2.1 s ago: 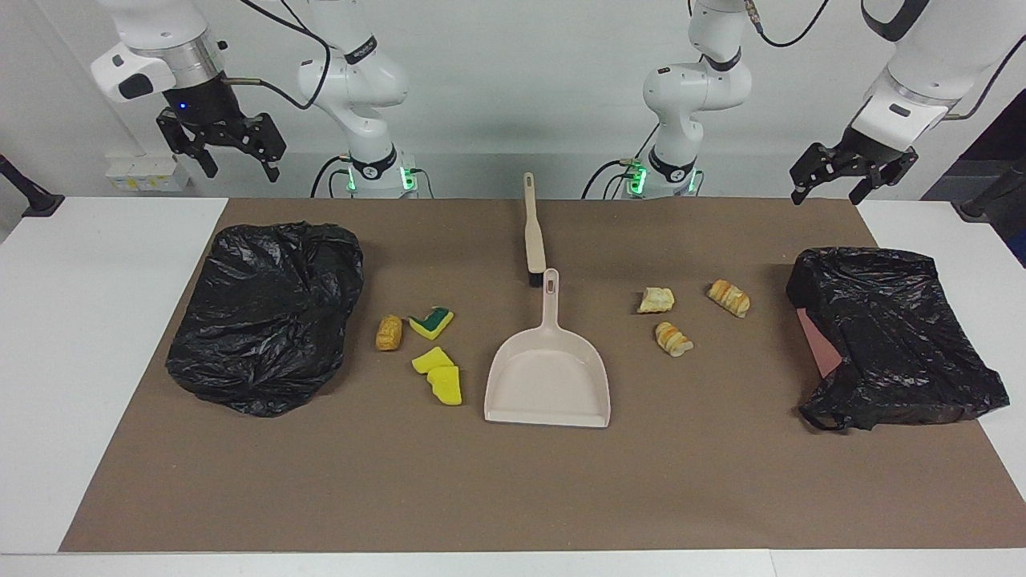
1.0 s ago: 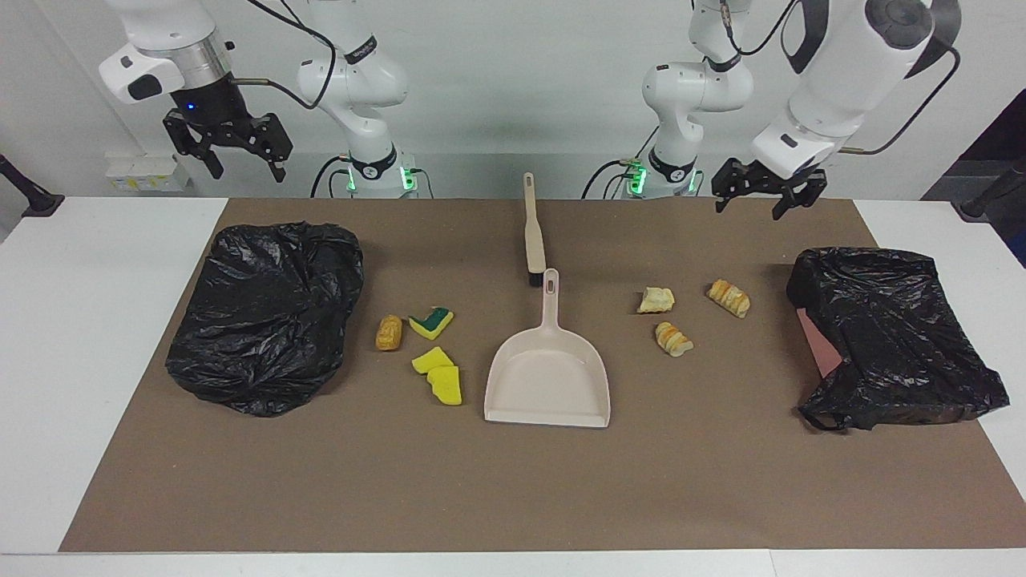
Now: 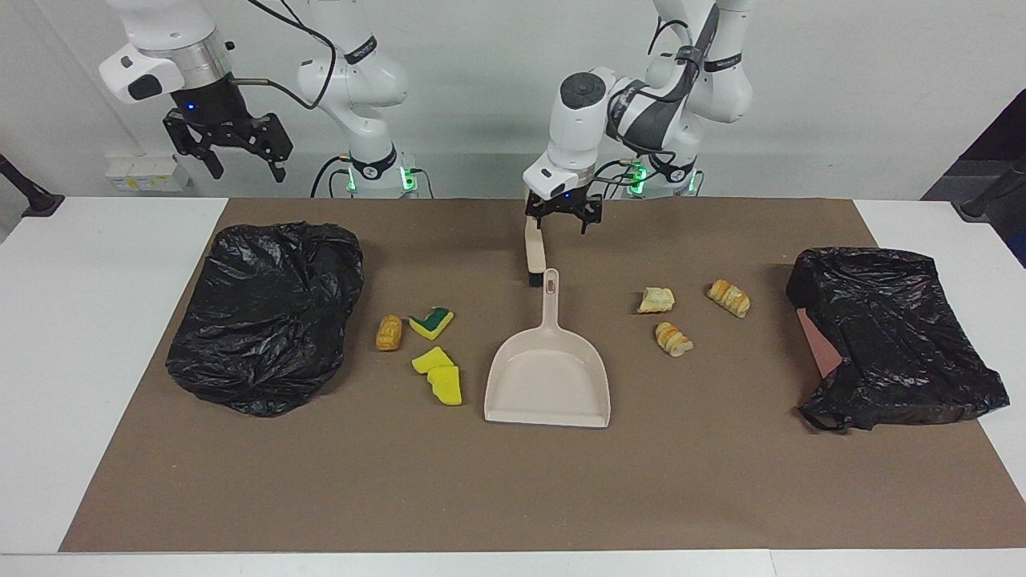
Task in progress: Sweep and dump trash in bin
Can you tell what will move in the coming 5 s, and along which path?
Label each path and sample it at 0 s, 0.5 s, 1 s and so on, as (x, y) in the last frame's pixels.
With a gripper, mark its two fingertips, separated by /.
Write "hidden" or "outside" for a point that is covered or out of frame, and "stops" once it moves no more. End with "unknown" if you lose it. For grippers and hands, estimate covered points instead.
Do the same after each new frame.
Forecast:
beige hand brush: (534, 234) (534, 234) (534, 234) (551, 236) (618, 246) (694, 263) (756, 267) (747, 268) (707, 275) (689, 281) (699, 291)
pale bread chunk: (656, 300) (656, 300) (656, 300) (656, 300) (656, 300) (656, 300) (656, 300) (656, 300) (647, 302) (635, 305) (635, 305)
striped bread roll: (729, 298) (729, 298) (729, 298) (729, 298) (729, 298) (729, 298) (729, 298) (723, 297) (682, 293) (656, 293) (656, 293)
left gripper: (216, 178)/(281, 181) (216, 178)/(281, 181) (217, 178)/(281, 181) (224, 179)/(288, 182) (248, 194)/(312, 196) (319, 241)/(382, 242) (458, 274)/(511, 277) (515, 296)/(564, 299) (529, 302)/(563, 303) (531, 302)/(547, 302) (507, 289)/(521, 285)
right gripper: (539, 228)/(583, 234) (507, 210)/(549, 214) (516, 213)/(546, 216) (543, 212)/(556, 213) (598, 221)/(610, 218) (666, 246)/(677, 237) (728, 255)/(740, 246) (726, 255)/(739, 248) (691, 256)/(705, 251) (675, 260)/(690, 257) (684, 270)/(699, 266)

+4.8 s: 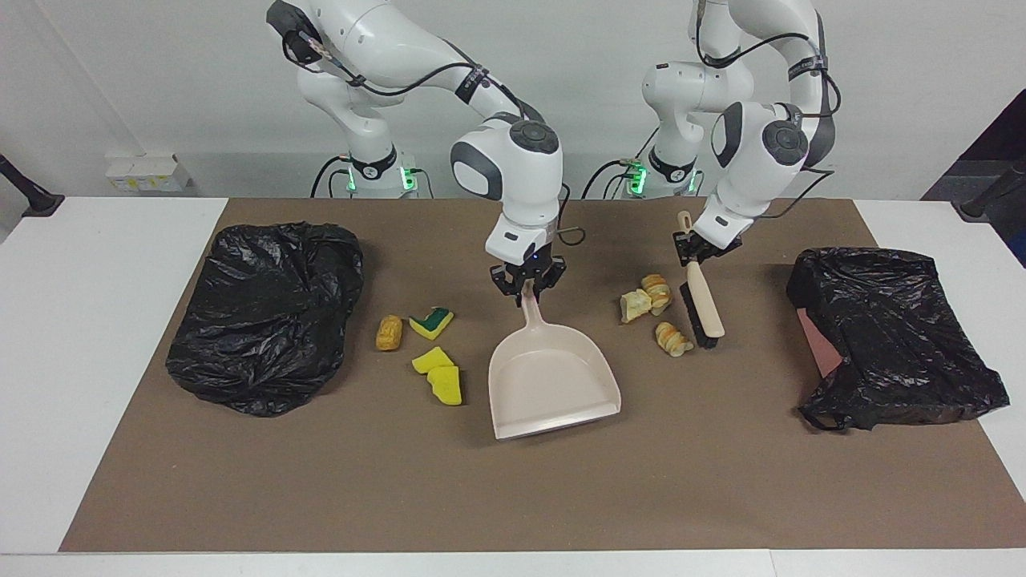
beige dustpan: (550, 370) (549, 317) (560, 285) (564, 284) (561, 285) (559, 285) (547, 287) (459, 277) (321, 271) (245, 251) (193, 237)
beige hand brush: (699, 287) (699, 298) (681, 298) (649, 292) (606, 279) (605, 276) (639, 280) (624, 267) (579, 245) (574, 242) (571, 240)
pale bread chunk: (635, 305) (635, 305) (631, 305) (609, 303) (565, 282) (554, 277) (542, 277) (454, 263) (322, 256) (258, 241) (232, 249)
striped bread roll: (656, 293) (656, 293) (650, 291) (627, 284) (582, 267) (570, 265) (560, 266) (479, 256) (357, 255) (291, 240) (264, 237)
striped bread roll: (673, 338) (673, 338) (660, 333) (632, 321) (586, 303) (573, 302) (556, 306) (464, 298) (327, 292) (259, 275) (236, 258)
left gripper: (519, 301)/(535, 300) (489, 270)/(500, 263) (495, 261)/(503, 251) (498, 267)/(506, 256) (496, 268)/(504, 257) (495, 267)/(503, 256) (479, 260)/(487, 251) (387, 234)/(398, 224) (236, 215)/(255, 205) (158, 204)/(173, 193) (102, 202)/(115, 191)
right gripper: (685, 266)/(699, 261) (683, 277)/(699, 272) (665, 276)/(681, 273) (637, 268)/(653, 265) (598, 250)/(614, 248) (595, 247)/(611, 244) (626, 253)/(642, 250) (608, 239)/(624, 235) (564, 221)/(579, 218) (560, 230)/(592, 227) (577, 249)/(620, 244)

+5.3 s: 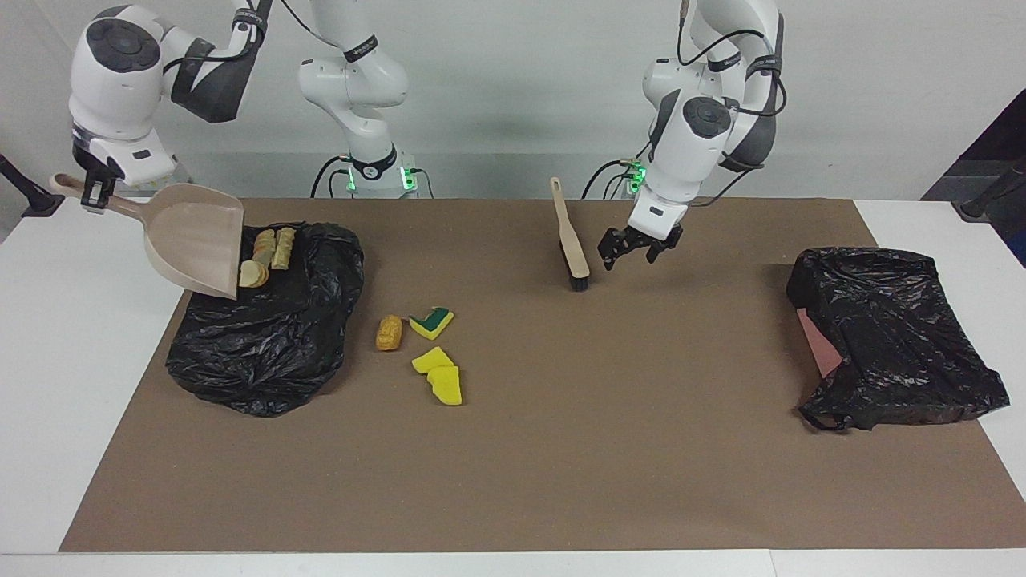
beige dustpan: (183, 234) (186, 222) (253, 233) (374, 288) (483, 336) (558, 370) (582, 381) stops
pale bread chunk: (250, 274) (270, 294) stops
left gripper: (90, 210)/(101, 199) (100, 183)/(113, 172) (183, 164)/(201, 158) (346, 210)/(364, 209) (474, 263)/(492, 263) (545, 299)/(563, 299) (566, 300)/(594, 299) (562, 251)/(610, 250) (549, 221)/(592, 218) (539, 221)/(579, 216) (549, 221)/(571, 216)
right gripper: (608, 269)/(651, 263) (680, 263)/(729, 258) (740, 230)/(797, 230) (767, 213)/(827, 216) (772, 215)/(833, 221) stops

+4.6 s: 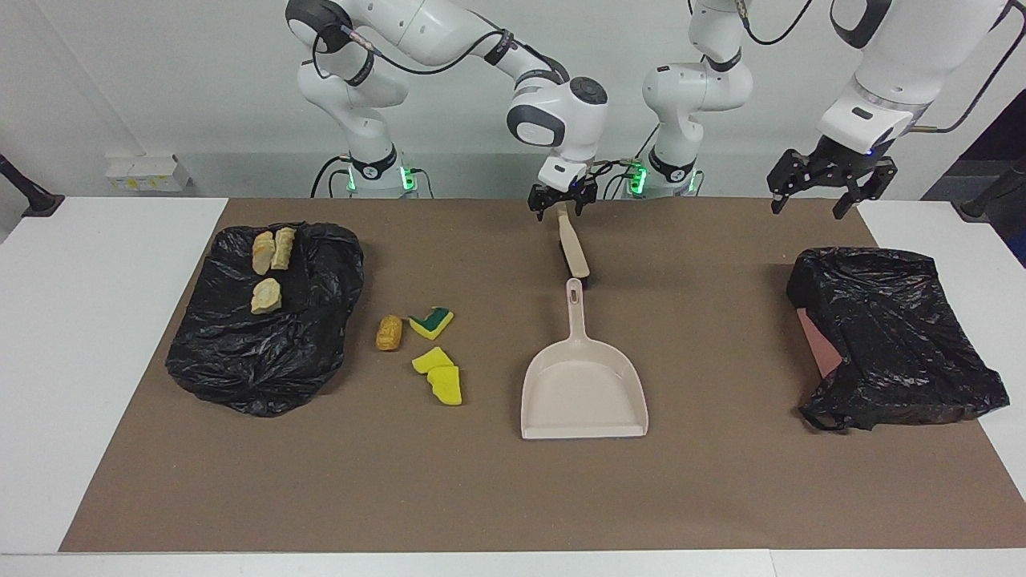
beige dustpan: (583, 380) (583, 380) (583, 380) (583, 380) (583, 380) (583, 380) (581, 380) (575, 379) (594, 359) (599, 334) (581, 321)
beige hand brush: (571, 240) (571, 240) (566, 237) (506, 233) (434, 253) (378, 300) (388, 311) (391, 304) (384, 310) (407, 312) (415, 298)
small brown bread loaf: (388, 333) (388, 333) (388, 333) (388, 333) (388, 333) (387, 333) (393, 335) (413, 340) (411, 341) (431, 338) (443, 336)
green and yellow sponge piece: (431, 322) (431, 322) (431, 322) (431, 322) (431, 322) (431, 322) (432, 322) (435, 322) (436, 322) (449, 314) (460, 308)
left gripper: (539, 221)/(579, 216) (551, 221)/(569, 216) (551, 220)/(566, 218) (497, 210)/(513, 209) (429, 224)/(445, 224) (372, 269)/(388, 269) (378, 284)/(394, 282) (379, 278)/(395, 277) (374, 287)/(389, 285) (399, 293)/(414, 290) (408, 279)/(422, 278)
right gripper: (776, 213)/(838, 218) (774, 212)/(837, 216) (737, 230)/(798, 238) (683, 257)/(741, 263) (623, 285)/(677, 289) (568, 306)/(618, 309) (553, 310)/(590, 313) (569, 309)/(585, 311) (621, 289)/(636, 297) (659, 281)/(671, 293) (651, 283)/(659, 296)

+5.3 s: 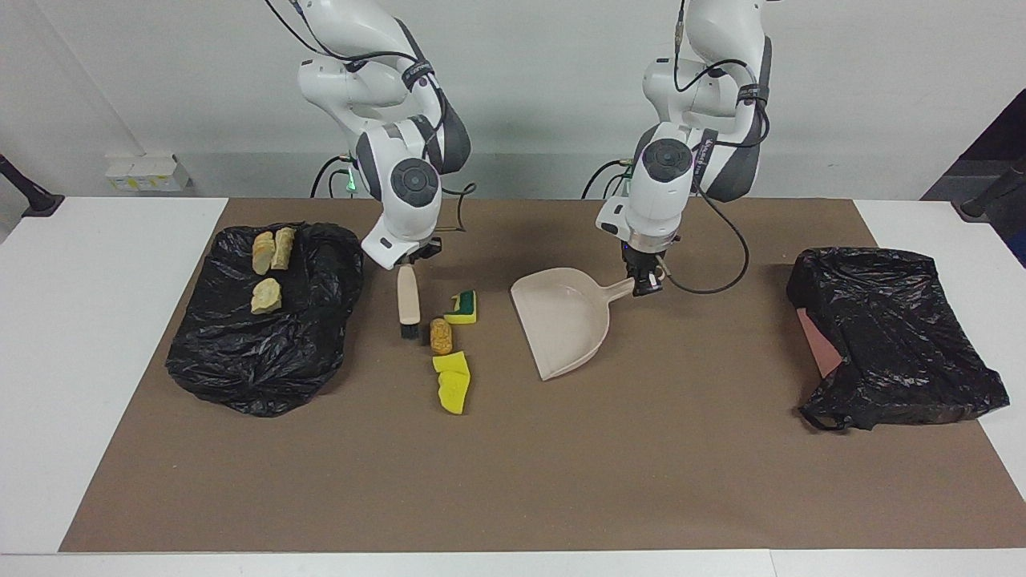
beige dustpan: (567, 316) (567, 316) (566, 314) (563, 313) (563, 313) (563, 313) (562, 314) (555, 321) (557, 323) (576, 332) (619, 334)
beige hand brush: (407, 287) (445, 285) (498, 279) (473, 280) (428, 313) (417, 350) (475, 326) (532, 300) (506, 278) (504, 243) (518, 233)
small brown bread loaf: (441, 337) (464, 338) (469, 338) (470, 338) (470, 338) (471, 337) (500, 321) (551, 295) (551, 300) (571, 308) (612, 311)
green and yellow sponge piece: (460, 308) (473, 303) (524, 287) (561, 298) (567, 301) (567, 301) (568, 303) (571, 314) (573, 318) (592, 327) (634, 332)
small yellow sponge piece: (451, 364) (451, 364) (451, 364) (451, 364) (451, 364) (453, 363) (504, 341) (554, 322) (550, 327) (569, 335) (610, 339)
yellow sponge piece: (454, 393) (454, 393) (454, 393) (454, 393) (454, 393) (457, 391) (509, 366) (561, 342) (552, 351) (571, 359) (612, 365)
left gripper: (399, 269)/(414, 268) (434, 271)/(448, 268) (487, 261)/(502, 258) (465, 260)/(479, 258) (417, 292)/(432, 289) (401, 328)/(417, 323) (461, 308)/(477, 304) (519, 285)/(533, 280) (494, 259)/(510, 256) (496, 226)/(511, 224) (511, 216)/(525, 214)
right gripper: (635, 284)/(641, 297) (635, 284)/(641, 297) (631, 284)/(637, 297) (627, 282)/(635, 295) (627, 282)/(635, 295) (627, 282)/(635, 295) (626, 282)/(635, 295) (617, 285)/(625, 298) (621, 287)/(629, 300) (644, 297)/(652, 310) (693, 303)/(702, 318)

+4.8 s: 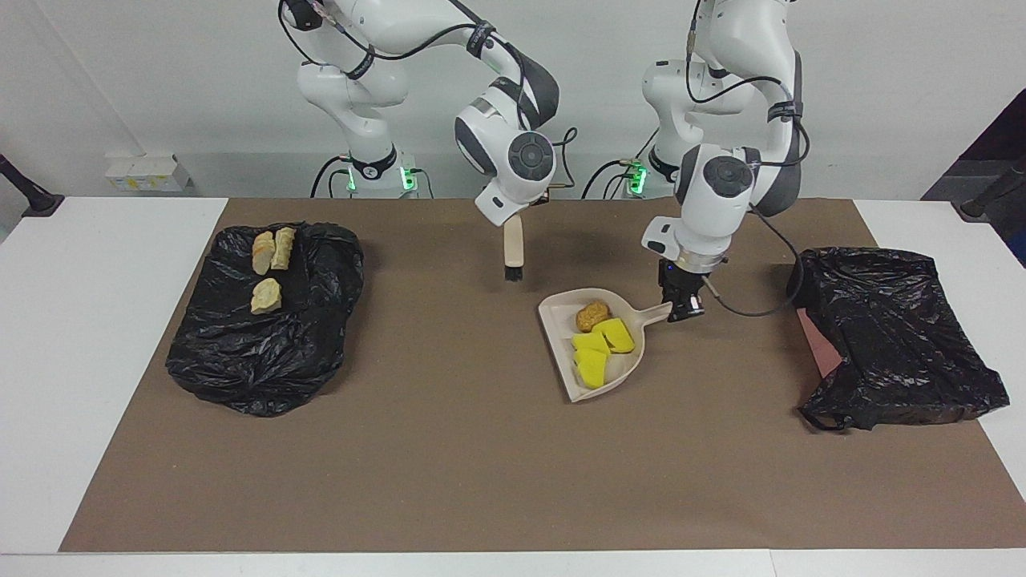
beige dustpan: (598, 338) (650, 329) (717, 312) (815, 296) (905, 286) (947, 295) (969, 294) (980, 278) (922, 297) (815, 323) (712, 331)
small brown bread loaf: (592, 316) (642, 305) (706, 288) (800, 272) (883, 262) (885, 287) (850, 293) (850, 293) hidden (850, 293) (850, 293)
green and yellow sponge piece: (612, 335) (668, 327) (732, 313) (831, 297) (923, 284) (951, 293) (911, 308) (911, 310) hidden (911, 311) (911, 311)
small yellow sponge piece: (590, 343) (640, 334) (703, 316) (802, 301) (888, 291) (918, 305) (892, 328) (896, 326) hidden (898, 325) (898, 325)
yellow sponge piece: (592, 367) (642, 361) (706, 345) (810, 327) (895, 316) (926, 331) (916, 352) stops
left gripper: (505, 216)/(519, 215) (519, 215)/(534, 213) (518, 216)/(532, 215) (518, 220)/(532, 219) (508, 235)/(542, 231) (468, 273)/(516, 276) (377, 310)/(431, 316) (278, 286)/(342, 291) (212, 223)/(278, 230) (203, 186)/(269, 193) (218, 186)/(282, 191)
right gripper: (669, 306)/(677, 321) (730, 298)/(740, 314) (816, 284)/(826, 300) (917, 264)/(930, 278) outside outside outside outside (930, 234)/(949, 244) (853, 237)/(873, 245) (731, 244)/(750, 250)

